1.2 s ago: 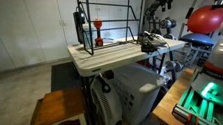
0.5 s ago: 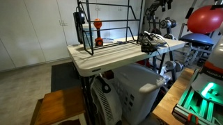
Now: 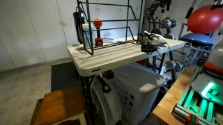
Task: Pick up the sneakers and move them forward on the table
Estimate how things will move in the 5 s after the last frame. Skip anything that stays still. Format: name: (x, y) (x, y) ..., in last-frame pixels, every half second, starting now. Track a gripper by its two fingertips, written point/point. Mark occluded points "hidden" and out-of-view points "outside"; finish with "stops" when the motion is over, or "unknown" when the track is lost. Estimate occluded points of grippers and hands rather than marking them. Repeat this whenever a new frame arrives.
gray sneaker: (153, 40) (153, 40) (153, 40) (153, 40) (153, 40) (153, 40) (153, 40) (152, 40) (152, 39) (151, 39) (145, 33)
gripper: (168, 11)/(163, 13) (163, 16)/(159, 15) (156, 23)/(153, 22) (153, 29)/(149, 28) (152, 29)/(148, 29) (150, 31)/(145, 31) (149, 34)/(144, 34) (148, 36)/(145, 37) (147, 37)/(145, 37) (145, 34)/(144, 34) (142, 26)/(141, 26)

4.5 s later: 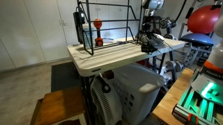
gray sneaker: (151, 39) (145, 33) (140, 29) (136, 29) (134, 31) (132, 34) (131, 36) stops
gripper: (145, 34)/(144, 34) (142, 27)/(142, 27) (138, 21)/(137, 21) (135, 22)/(134, 22) (134, 25)/(133, 25) (132, 28)/(131, 28) (134, 27)/(131, 27) (141, 24)/(136, 24) (152, 24)/(148, 24) (157, 21)/(153, 21) (156, 17)/(150, 18)

